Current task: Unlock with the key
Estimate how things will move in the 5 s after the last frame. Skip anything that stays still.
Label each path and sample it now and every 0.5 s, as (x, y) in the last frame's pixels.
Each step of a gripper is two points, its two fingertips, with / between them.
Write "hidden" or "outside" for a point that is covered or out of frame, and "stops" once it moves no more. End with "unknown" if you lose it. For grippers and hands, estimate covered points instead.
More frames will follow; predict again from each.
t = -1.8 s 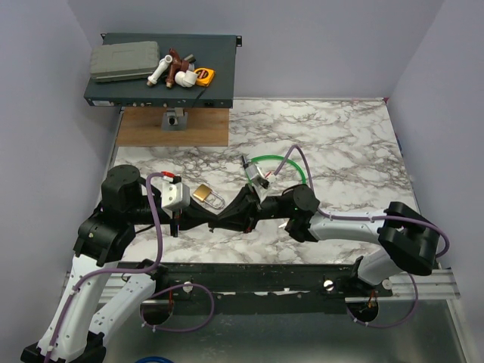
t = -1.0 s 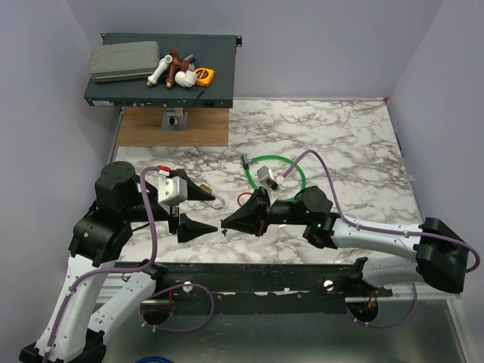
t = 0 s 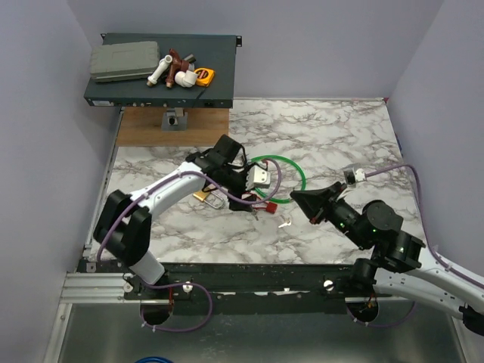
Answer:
red cable padlock: (259, 203) (259, 203) (258, 204) (257, 204) (257, 204) (259, 204) (262, 184) (233, 189) (223, 201) (218, 214) (213, 227)
small keys on a ring: (290, 198) (304, 192) (309, 190) (309, 190) (314, 190) (320, 188) (327, 183) (304, 188) (292, 197) (281, 207) (271, 217)
robot's left gripper: (254, 191)/(253, 211) (274, 197)/(268, 212) (272, 205)/(270, 217) (268, 203)/(269, 216) (270, 206)/(269, 219) (270, 209)/(269, 213) (281, 181)/(281, 187) (244, 190)/(243, 199) (236, 216)/(236, 224) (241, 215)/(240, 225) (231, 207)/(230, 215)
robot's right gripper: (292, 191)/(292, 191) (304, 184)/(304, 184) (310, 182)/(310, 182) (310, 182)/(310, 182) (315, 181)/(315, 181) (321, 180)/(321, 180) (326, 176)/(326, 176) (304, 179)/(304, 179) (293, 186)/(293, 186) (282, 190)/(282, 190) (271, 200)/(271, 200)

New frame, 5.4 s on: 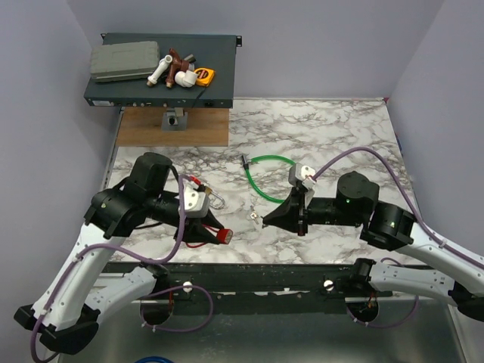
red cable padlock: (209, 237) (208, 239) (208, 238) (210, 239) (213, 239) (217, 237) (221, 236) (223, 236) stops
robot's left gripper: (224, 231)/(221, 240) (219, 236)/(216, 246) (220, 235)/(217, 245) (222, 242)/(220, 250) (230, 229)/(231, 233) (234, 231)/(234, 234) (240, 226)/(241, 228) (240, 233)/(241, 236) stops
robot's right gripper: (263, 220)/(263, 220) (257, 229)/(257, 229) (257, 228)/(257, 228) (250, 215)/(250, 215) (272, 215)/(272, 215) (267, 222)/(267, 222) (261, 231)/(261, 231) (256, 231)/(256, 231) stops

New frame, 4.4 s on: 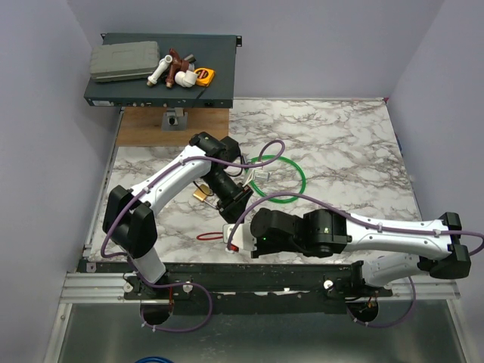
red cable padlock: (225, 236) (225, 236) (225, 236) (225, 237) (225, 237) (225, 236) (225, 235) (224, 233) (223, 230) (221, 220) (219, 220)
robot's left gripper: (242, 232)/(243, 234) (242, 232)/(243, 234) (242, 232)/(243, 234) (242, 233)/(243, 235) (243, 234)/(244, 236) (242, 233)/(244, 235) (242, 231)/(243, 232) (241, 230)/(243, 231) (241, 229)/(243, 230) (238, 222)/(241, 223) (233, 216)/(235, 216)

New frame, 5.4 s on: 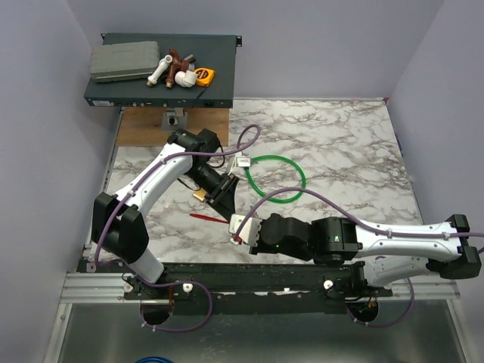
robot's right gripper: (251, 230)/(251, 230) (249, 230)/(249, 230) (247, 228)/(247, 228) (247, 228)/(247, 228) (247, 228)/(247, 228) (248, 226)/(248, 226) (248, 226)/(248, 226) (246, 228)/(246, 228) (245, 227)/(245, 227) (243, 227)/(243, 227) (239, 222)/(239, 222)

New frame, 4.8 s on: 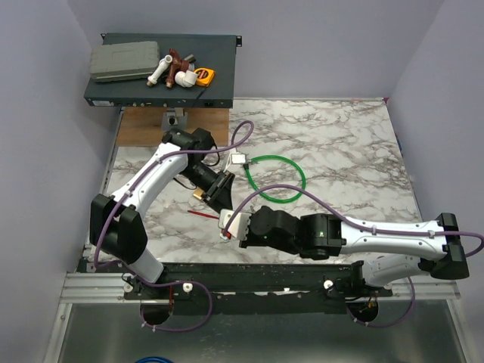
red cable padlock: (215, 217) (214, 209) (214, 204) (213, 202) (213, 200) hidden hidden hidden (246, 270) stops
robot's left gripper: (233, 219)/(235, 219) (231, 213)/(233, 214) (231, 207)/(233, 207) (231, 203)/(232, 203) (230, 201)/(232, 201) (228, 200)/(230, 200) (232, 197)/(232, 197) (225, 194)/(226, 194) (220, 200)/(222, 202) (230, 207)/(230, 213) (232, 214)/(230, 222)
robot's right gripper: (241, 224)/(241, 224) (239, 220)/(239, 220) (238, 215)/(238, 215) (237, 212)/(237, 212) (236, 211)/(236, 211) (233, 211)/(233, 211) (225, 220)/(225, 220) (233, 221)/(233, 221) (245, 224)/(245, 224) (233, 213)/(233, 213) (232, 211)/(232, 211)

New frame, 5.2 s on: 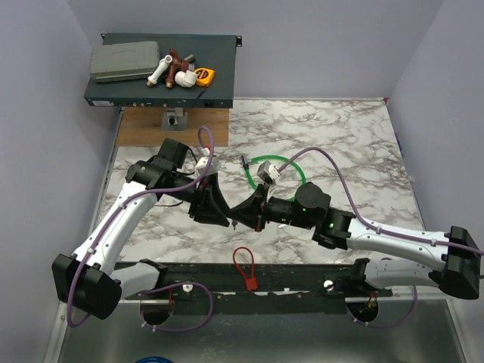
small keys on a ring: (234, 222) (229, 219) (227, 218) (227, 217) (227, 222) (224, 242) (223, 244) hidden hidden hidden (231, 238)
robot's left gripper: (233, 215)/(230, 223) (233, 219)/(231, 224) (230, 220)/(229, 224) (230, 214)/(229, 215) (227, 210)/(227, 211) (224, 205)/(224, 205) (201, 188)/(203, 190) (193, 190)/(196, 191) (191, 189)/(194, 191) (197, 204)/(201, 210) (207, 219)/(208, 232)
robot's right gripper: (226, 212)/(226, 212) (218, 210)/(218, 210) (219, 207)/(219, 207) (220, 204)/(220, 204) (227, 205)/(230, 199) (236, 205)/(240, 199) (224, 239)/(233, 229) (217, 254)/(225, 242) (222, 248)/(224, 245) (235, 241)/(235, 241) (230, 232)/(230, 232)

